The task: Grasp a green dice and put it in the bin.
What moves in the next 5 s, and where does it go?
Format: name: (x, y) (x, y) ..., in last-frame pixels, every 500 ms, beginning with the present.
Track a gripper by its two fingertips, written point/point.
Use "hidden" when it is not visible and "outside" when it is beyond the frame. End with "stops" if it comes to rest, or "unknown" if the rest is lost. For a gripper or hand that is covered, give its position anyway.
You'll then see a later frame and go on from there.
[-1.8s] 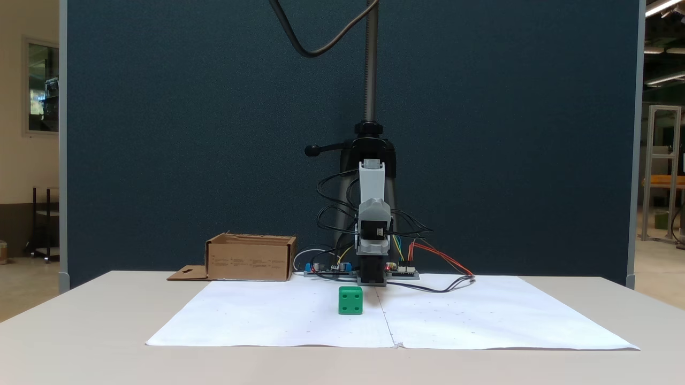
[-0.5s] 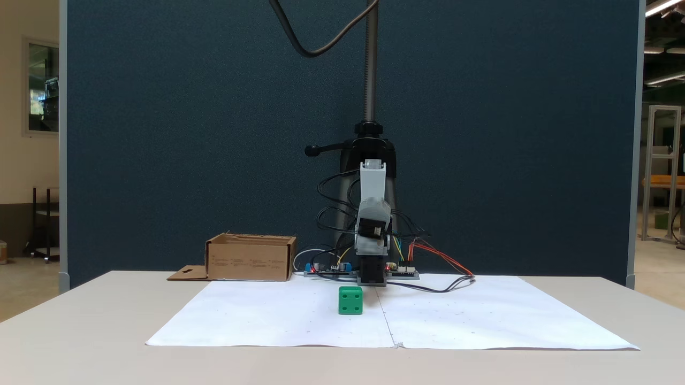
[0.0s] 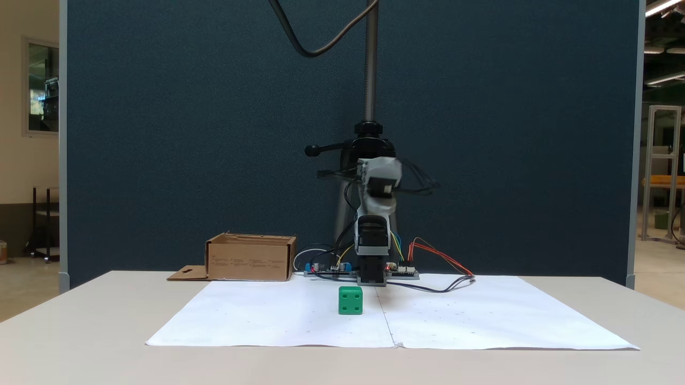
robot gripper: (384, 180)/(382, 189) (383, 182)/(382, 196) (374, 213)/(372, 227) (363, 224)/(363, 234) (352, 235)/(353, 241) (341, 246)/(344, 248) (341, 260)/(344, 261) (343, 270)/(345, 271) (348, 281)/(351, 284) (348, 294)/(352, 295) (345, 306)/(350, 303)

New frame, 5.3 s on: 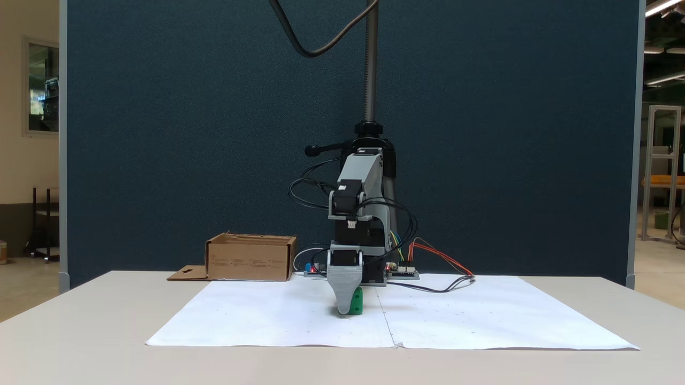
green dice: (351, 301) (353, 301) (353, 287) (331, 259) (292, 239) (253, 218) hidden hidden hidden hidden hidden
robot gripper: (344, 313)/(349, 308) (344, 315)/(350, 309) (342, 300)/(348, 297) (319, 270)/(329, 270) (278, 247)/(296, 249) (238, 225)/(264, 228) (234, 223)/(266, 229) (234, 213)/(270, 224) (241, 188)/(274, 211) (262, 174)/(289, 205) (334, 204)/(343, 231)

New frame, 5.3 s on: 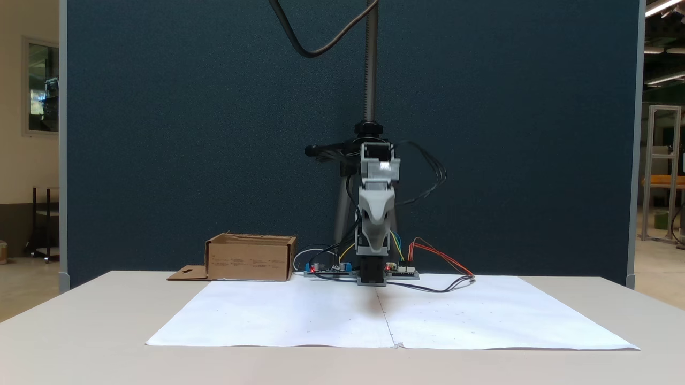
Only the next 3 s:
robot gripper: (377, 222)/(376, 246) (371, 182)/(371, 223) (373, 184)/(373, 230) (373, 214)/(372, 263) (373, 202)/(373, 228) (376, 187)/(376, 196) (380, 187)/(379, 196)

